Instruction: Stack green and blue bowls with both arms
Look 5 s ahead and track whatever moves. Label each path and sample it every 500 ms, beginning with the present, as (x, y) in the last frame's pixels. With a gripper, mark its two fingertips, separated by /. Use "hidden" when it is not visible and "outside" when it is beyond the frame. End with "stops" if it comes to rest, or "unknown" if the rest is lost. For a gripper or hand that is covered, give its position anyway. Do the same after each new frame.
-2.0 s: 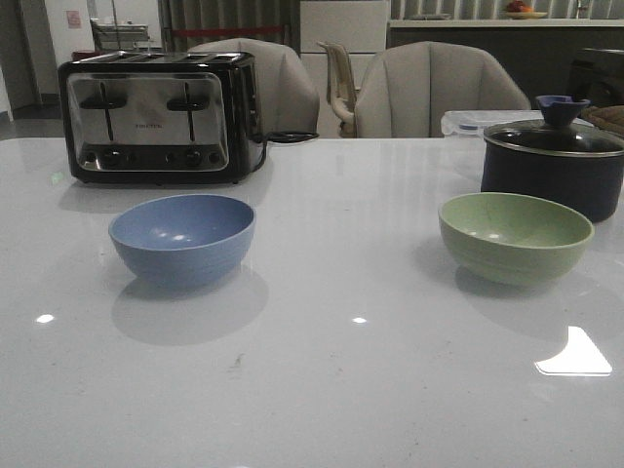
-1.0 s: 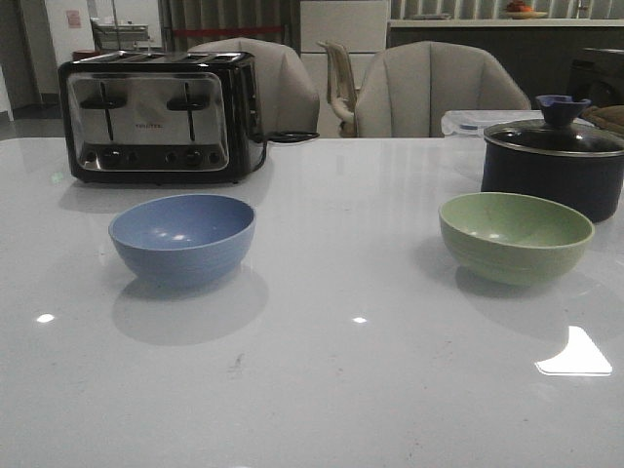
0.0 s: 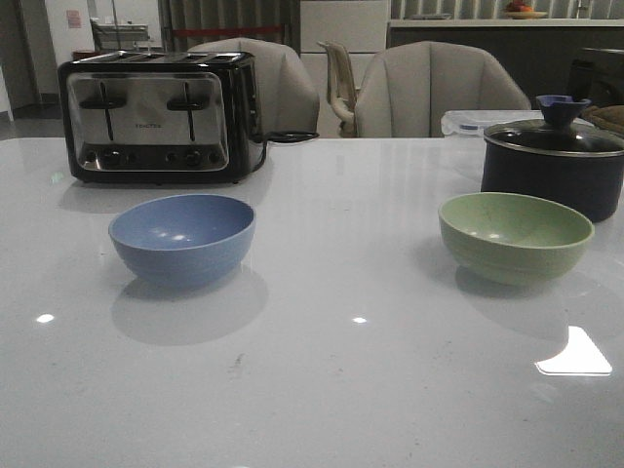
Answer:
green bowl: (516, 239) (516, 239) (516, 239) (516, 239) (516, 239) (518, 226) (475, 207) (360, 298) (354, 307) stops
robot's right gripper: outside outside outside (578, 200)/outside (528, 249)/(585, 250) (550, 240)/(572, 241) (518, 204)/(541, 204) (398, 304)/(420, 303) (380, 266)/(429, 263) (510, 105)/(568, 97) outside

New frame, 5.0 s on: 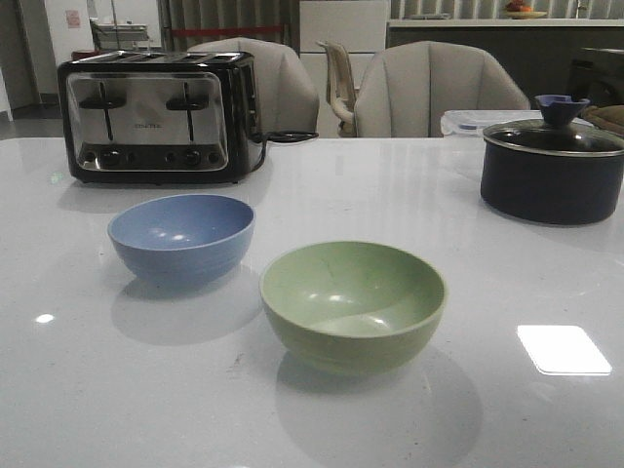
blue bowl: (182, 240) (182, 240) (182, 240) (182, 224) (175, 134) (275, 202) (334, 260) (339, 268) stops
robot's left gripper: outside outside/(57, 175) (104, 240)/(153, 248) (126, 234)/(139, 236) (99, 86)/(113, 88) (228, 151)/(241, 154) (267, 228)/(288, 233) (260, 180)/(307, 189) outside outside outside

